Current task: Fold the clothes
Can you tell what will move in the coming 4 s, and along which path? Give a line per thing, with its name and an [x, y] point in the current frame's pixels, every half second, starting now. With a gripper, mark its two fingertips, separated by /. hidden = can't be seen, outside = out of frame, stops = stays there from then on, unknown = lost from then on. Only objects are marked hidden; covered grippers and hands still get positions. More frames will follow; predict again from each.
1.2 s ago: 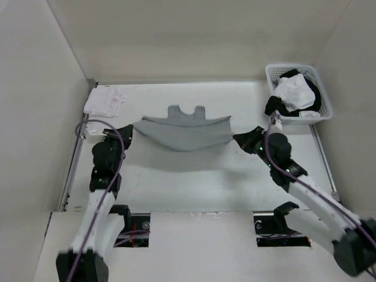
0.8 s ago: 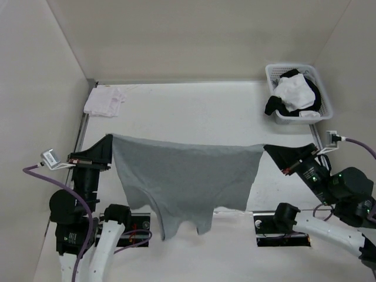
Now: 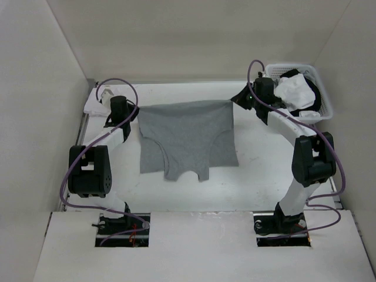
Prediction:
grey tank top: [187, 137] [187, 137] [188, 138] [189, 139] [195, 139] [200, 140] [197, 139] stops
robot's left gripper: [135, 107]/[136, 106] [137, 126]/[138, 125] [131, 155]/[133, 150] [171, 135]/[175, 133] [170, 137]/[174, 135] [167, 137]/[171, 136] [155, 137]/[159, 135] [173, 144]/[180, 141] [150, 155]/[160, 150]
robot's right gripper: [232, 99]/[232, 99] [238, 124]/[238, 124] [236, 149]/[241, 152] [231, 142]/[236, 145] [229, 141]/[229, 141] [225, 121]/[225, 121] [179, 132]/[185, 133] [221, 147]/[224, 148] [240, 152]/[254, 159]

